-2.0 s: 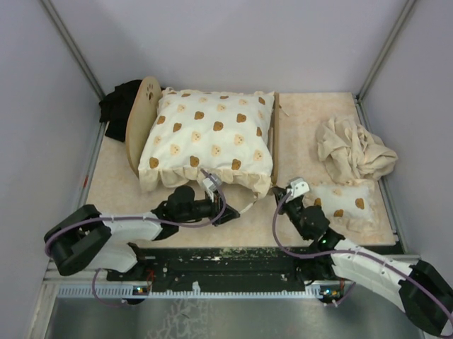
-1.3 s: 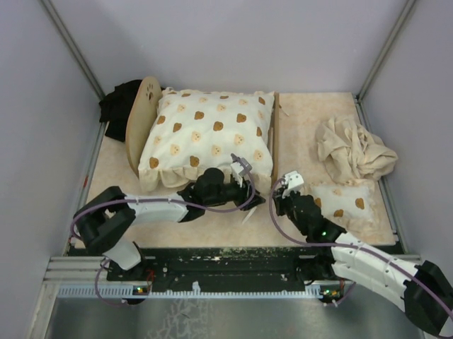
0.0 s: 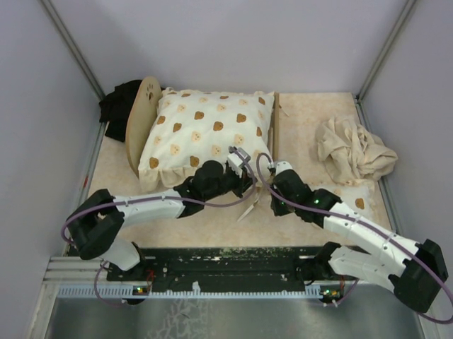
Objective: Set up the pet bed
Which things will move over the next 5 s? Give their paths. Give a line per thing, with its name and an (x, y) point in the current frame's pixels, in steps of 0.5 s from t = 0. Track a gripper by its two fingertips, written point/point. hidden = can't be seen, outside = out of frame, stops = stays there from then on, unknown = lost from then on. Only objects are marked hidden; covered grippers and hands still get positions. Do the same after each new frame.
robot's left gripper: (257, 179)/(257, 179) (255, 176)/(255, 176) (254, 175)/(254, 175) (253, 175)/(253, 175) (251, 174)/(251, 174) (248, 170)/(248, 170) (237, 184)/(242, 189) (246, 180)/(246, 180) (248, 168)/(248, 168) (246, 167)/(246, 167) (237, 178)/(242, 183)
robot's right gripper: (272, 206)/(273, 205) (269, 214)/(269, 214) (270, 191)/(270, 191) (270, 186)/(270, 186) (261, 184)/(261, 184) (255, 185)/(256, 184) stops

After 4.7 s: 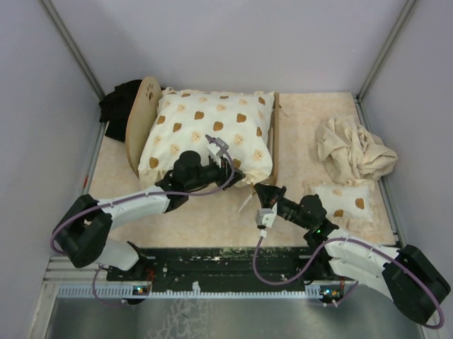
robot's left gripper: (243, 172)/(245, 174) (240, 180)/(244, 184) (245, 182)/(249, 185) (248, 181)/(251, 183) (252, 181)/(252, 181) (252, 180)/(252, 180) (252, 176)/(252, 176) (252, 174)/(252, 174) (253, 170)/(253, 170) (263, 145)/(263, 145) (271, 126)/(271, 126)
robot's right gripper: (254, 184)/(254, 184) (254, 185)/(254, 184) (254, 185)/(254, 185) (254, 185)/(254, 185) (254, 183)/(255, 182) (259, 182)/(264, 179) (246, 204)/(256, 201) (245, 196)/(252, 195) (245, 196)/(250, 196) (259, 198)/(260, 198) (260, 201)/(261, 201)

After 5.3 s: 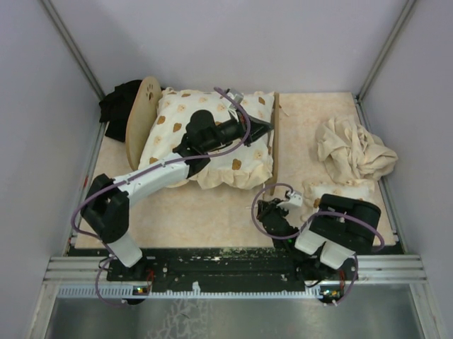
large bear-print ruffled cushion: (209, 139) (209, 139) (209, 139) (209, 139) (209, 139) (209, 139) (209, 139) (209, 139) (209, 139) (214, 138) (225, 137)
wooden pet bed frame: (203, 135) (203, 135) (203, 135) (203, 135) (203, 135) (203, 135) (203, 135) (203, 135) (203, 135) (208, 135) (220, 135)
robot's left gripper: (272, 124)/(272, 124) (277, 121)/(277, 121) (274, 123)/(274, 123) (259, 176)/(259, 176) (254, 208)/(256, 215) (245, 191)/(251, 198) (246, 188)/(252, 195) (245, 192)/(245, 192) (224, 183)/(237, 194) (185, 157)/(203, 164) (141, 136)/(163, 138)
robot's right gripper: (260, 200)/(260, 200) (260, 201)/(260, 201) (258, 199)/(261, 200) (274, 184)/(282, 188) (272, 179)/(285, 182) (268, 193)/(278, 194) (275, 192)/(282, 193) (274, 186)/(285, 188) (269, 171)/(282, 173) (277, 171)/(282, 171) (297, 161)/(302, 162)

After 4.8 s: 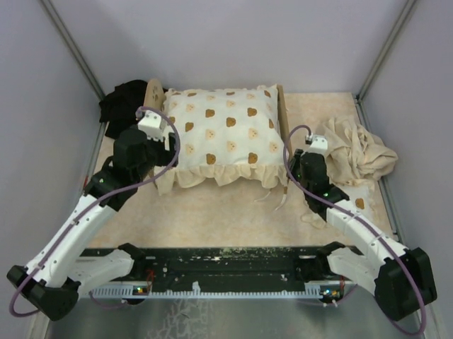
large bear-print ruffled cushion: (222, 137) (231, 137) (237, 135) (242, 134) stops
wooden pet bed frame: (216, 135) (226, 136) (234, 134) (238, 134) stops
robot's left gripper: (155, 142)/(178, 146) (146, 140)/(163, 142) (164, 141)/(176, 144) (159, 143)/(175, 144) (145, 158)/(162, 157) (145, 160)/(161, 159) (151, 163)/(165, 164) (169, 170)/(178, 173) (175, 166)/(183, 171) (188, 166)/(196, 176) (191, 165)/(198, 176)
robot's right gripper: (290, 163)/(295, 164) (302, 160)/(312, 162) (277, 154)/(289, 154) (218, 180)/(231, 176) (183, 189)/(197, 186) (188, 185)/(193, 184) (193, 174)/(193, 174) (202, 149)/(203, 149) (203, 139)/(203, 139) (206, 132)/(206, 132) (207, 128)/(208, 128)

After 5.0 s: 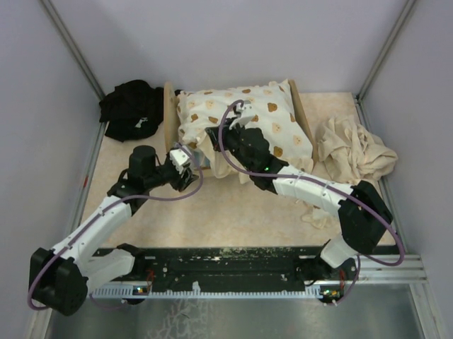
robot's left gripper: (191, 165)/(198, 176) (191, 165)/(196, 172) (196, 171)/(196, 172) (194, 166)/(194, 166) (191, 156)/(191, 156) (197, 181)/(197, 181) (193, 189)/(194, 189) (187, 182)/(195, 186) (188, 170)/(194, 174) (192, 170)/(199, 175) (195, 168)/(195, 168)
robot's right gripper: (207, 128)/(208, 128) (208, 129)/(208, 129) (209, 129)/(209, 129) (211, 130)/(211, 130) (211, 130)/(211, 130) (207, 135)/(207, 135) (196, 137)/(196, 137) (194, 137)/(194, 137) stops

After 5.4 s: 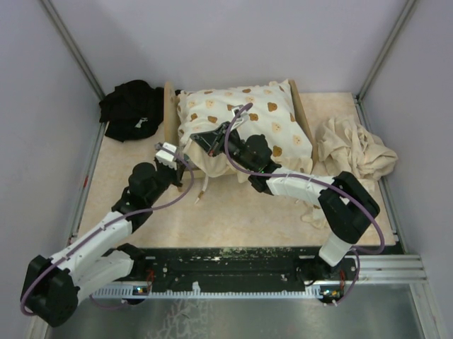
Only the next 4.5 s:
large bear-print ruffled cushion: (243, 131) (243, 131) (243, 131) (241, 128) (239, 125) (237, 124) (237, 129) stops
robot's left gripper: (187, 162)/(187, 162) (182, 166)/(184, 166) (180, 185)/(183, 185) (175, 180)/(175, 180) (176, 177)/(177, 177) (176, 176)/(179, 175) (164, 159)/(173, 158) (167, 165)/(177, 164) (168, 170)/(180, 171) (163, 158)/(177, 159)
robot's right gripper: (192, 135)/(192, 135) (189, 136)/(190, 136) (188, 139)/(188, 139) (184, 128)/(184, 128) (178, 129)/(178, 129) (172, 121)/(172, 121) (174, 138)/(176, 138) (196, 148)/(204, 144) (196, 184)/(204, 179) (194, 191)/(202, 186)

